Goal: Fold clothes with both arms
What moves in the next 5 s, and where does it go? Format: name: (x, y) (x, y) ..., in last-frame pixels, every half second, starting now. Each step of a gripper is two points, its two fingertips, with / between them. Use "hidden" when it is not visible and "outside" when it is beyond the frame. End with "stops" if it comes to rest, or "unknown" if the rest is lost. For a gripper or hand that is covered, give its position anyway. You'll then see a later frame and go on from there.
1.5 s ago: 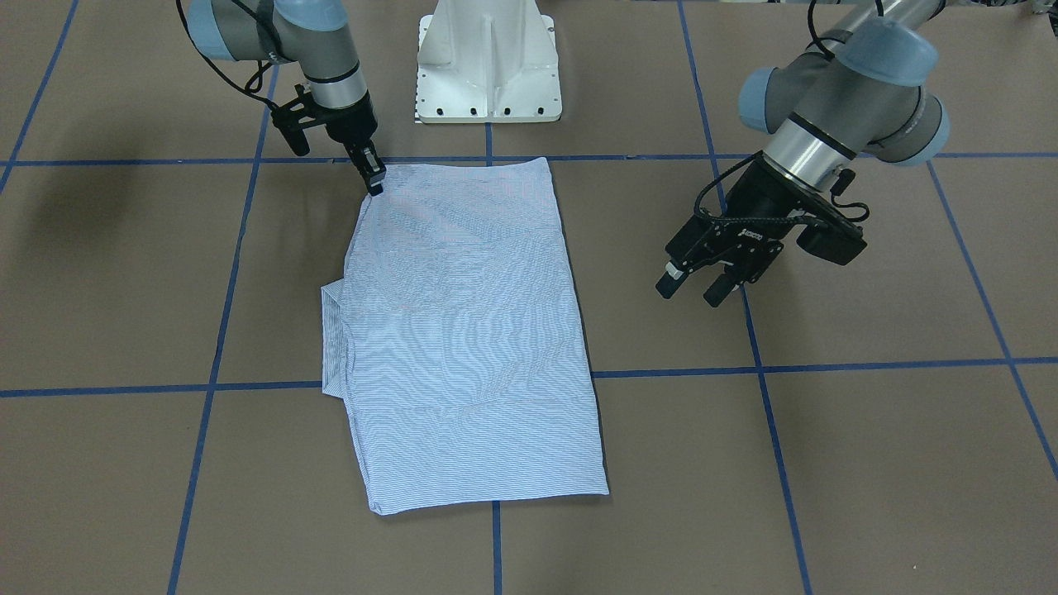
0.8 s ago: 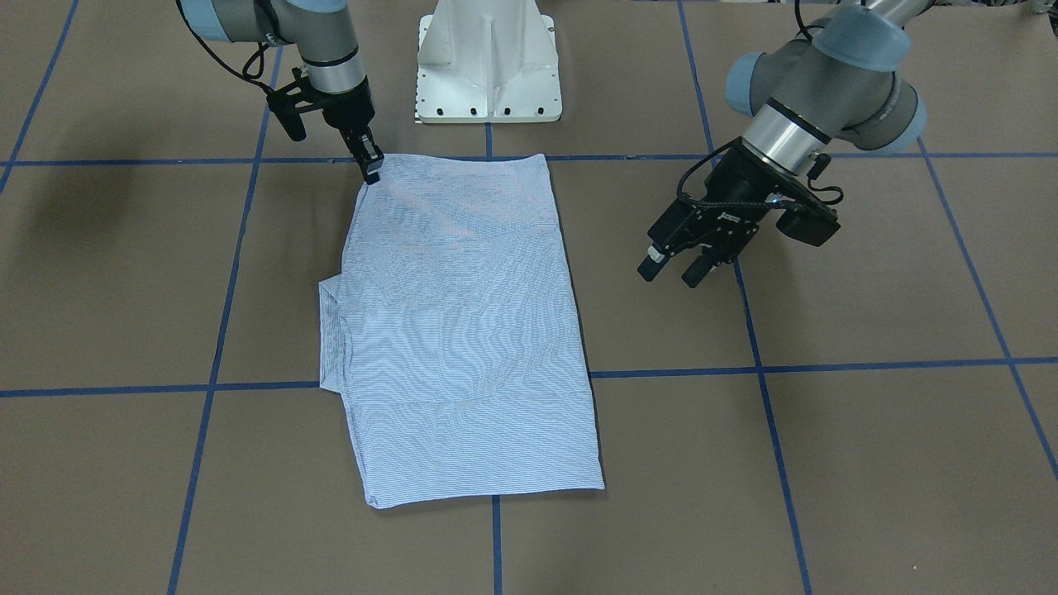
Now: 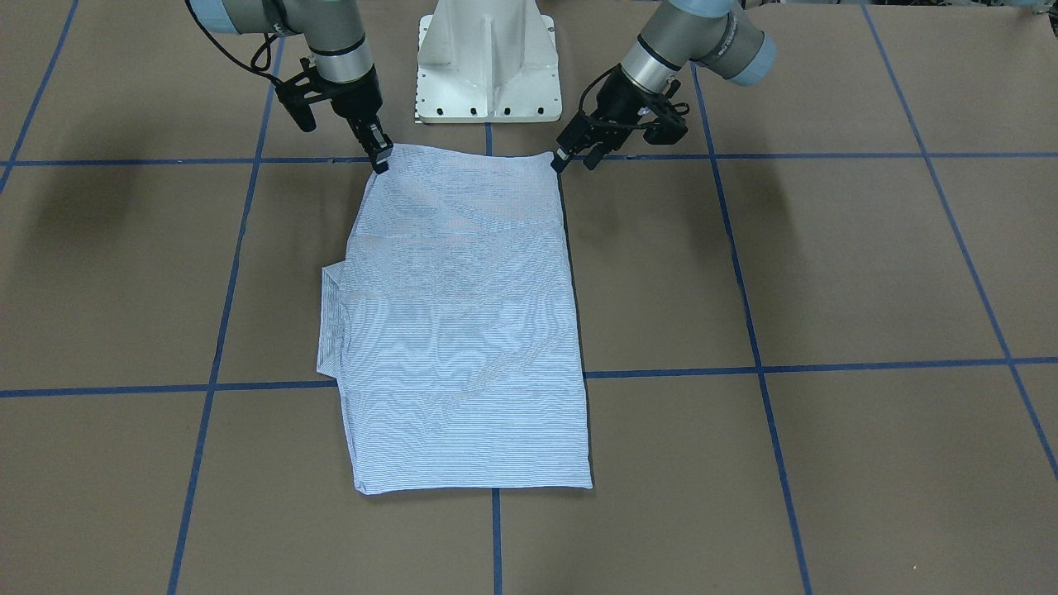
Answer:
light blue striped shirt: (461, 327) (461, 327) (461, 327) (461, 327) (461, 327) (462, 325) (463, 323) (463, 330) (465, 351) (466, 372) (467, 385)
robot's left gripper: (585, 170)/(554, 172) (565, 152)/(536, 155) (559, 154)/(532, 157) (549, 159)/(524, 162) (547, 162)/(527, 164) (533, 158)/(532, 158) (522, 132)/(522, 132) (537, 172)/(536, 172) (552, 233)/(551, 233) (566, 281)/(565, 281) (576, 327)/(575, 328)
robot's right gripper: (383, 172)/(382, 171) (381, 174)/(380, 173) (380, 175)/(380, 174) (380, 176)/(380, 175) (380, 176)/(379, 175) (380, 177)/(379, 176) (375, 180)/(374, 179) (370, 207)/(369, 206) (352, 267)/(351, 266) (349, 319)/(348, 317) (350, 380)/(350, 378)

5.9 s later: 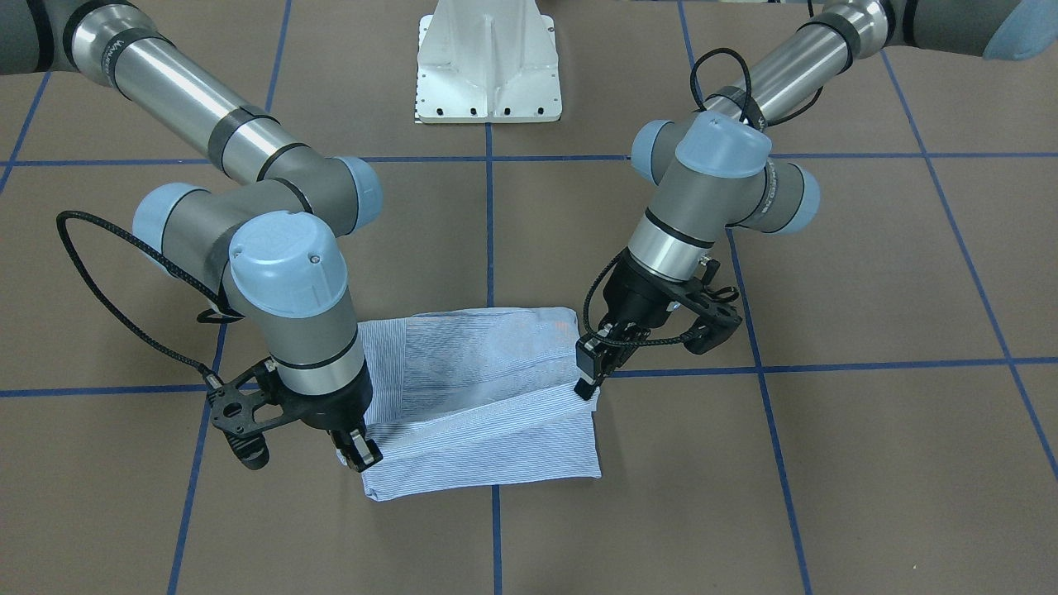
robot's left gripper: (583, 395)/(582, 396) (599, 432)/(589, 436) (638, 437)/(599, 453) (691, 364)/(645, 361) (828, 287)/(770, 267) (1017, 246)/(943, 219) outside/(1050, 209) outside/(1046, 196) outside/(1052, 202) outside/(1037, 194) outside/(1039, 192)
robot's right gripper: (358, 459)/(357, 458) (383, 508)/(366, 483) (361, 544)/(330, 491) (246, 531)/(201, 481) (24, 490)/outside outside outside outside outside outside outside

